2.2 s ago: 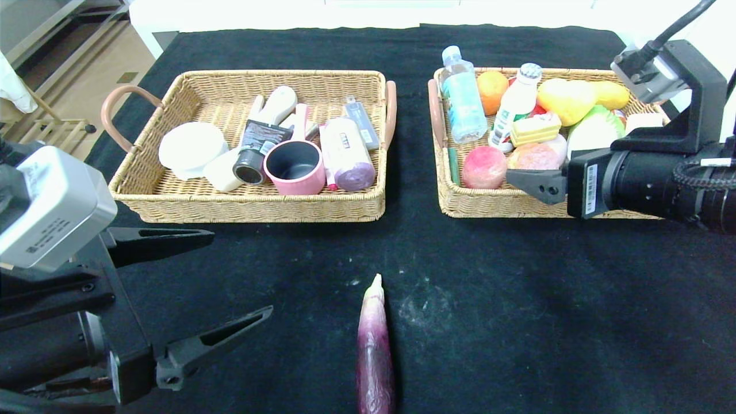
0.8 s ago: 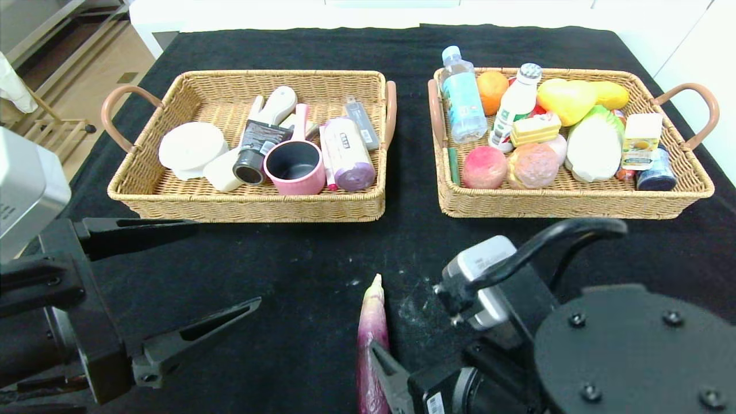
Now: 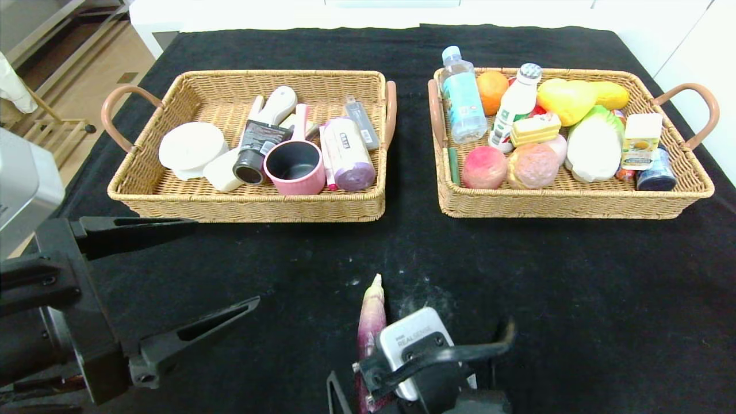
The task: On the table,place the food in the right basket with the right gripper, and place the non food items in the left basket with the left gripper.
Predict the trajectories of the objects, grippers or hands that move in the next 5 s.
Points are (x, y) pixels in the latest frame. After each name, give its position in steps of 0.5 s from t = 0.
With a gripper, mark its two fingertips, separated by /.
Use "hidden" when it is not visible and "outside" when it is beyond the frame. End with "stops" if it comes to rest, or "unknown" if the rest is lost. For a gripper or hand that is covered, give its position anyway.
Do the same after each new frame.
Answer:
purple eggplant: (375, 356) (375, 356) (375, 356) (375, 356) (378, 354) (379, 353) (382, 346) (390, 319) (403, 276) (427, 227) (478, 164)
right gripper: (332, 374)/(422, 359) (331, 376)/(417, 359) (331, 376)/(411, 359) (342, 368)/(407, 354) (355, 367)/(401, 356) (362, 365)/(398, 356) (363, 357)/(400, 348) (368, 326)/(407, 317) (380, 290)/(423, 279) (404, 249)/(451, 236) (453, 185)/(503, 175)

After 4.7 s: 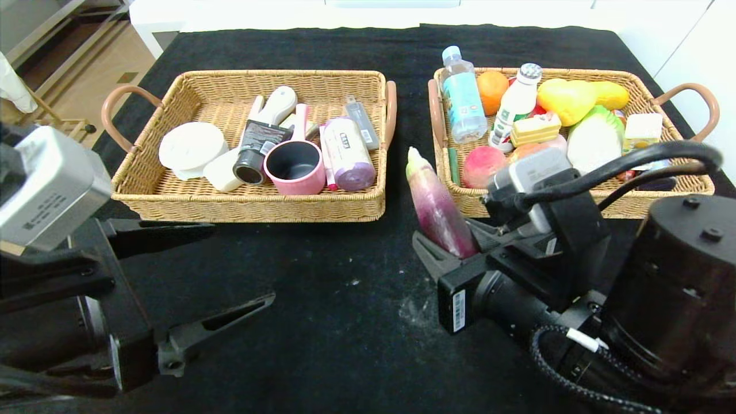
purple eggplant: (437, 210) (499, 142) (569, 99) (587, 93) (586, 105) (580, 122) (575, 138) (575, 140) stops
left gripper: (215, 228)/(275, 296) (195, 219)/(258, 291) (194, 219)/(256, 291) (199, 222)/(259, 296) (202, 225)/(262, 298) (205, 227)/(264, 300) (207, 229)/(266, 302) (200, 224)/(259, 299) (192, 219)/(253, 295) (181, 218)/(243, 294) (122, 261)/(183, 346)
right gripper: (414, 233)/(462, 220) (472, 162)/(524, 153) (539, 112)/(591, 106) (560, 104)/(610, 99) (564, 107)/(610, 101) (562, 112)/(605, 104) (561, 117)/(600, 108) (573, 122)/(620, 112) (585, 127)/(640, 115) (599, 138)/(662, 124) (657, 231)/(719, 202)

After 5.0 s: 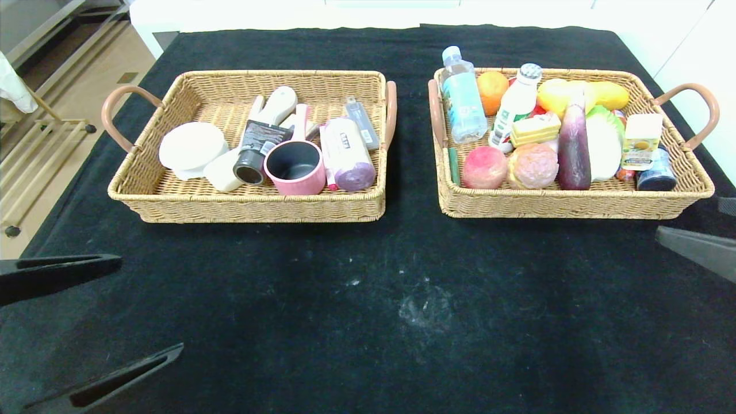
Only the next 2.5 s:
left gripper: (122, 261)/(183, 346) (8, 299)/(58, 374) outside outside outside outside

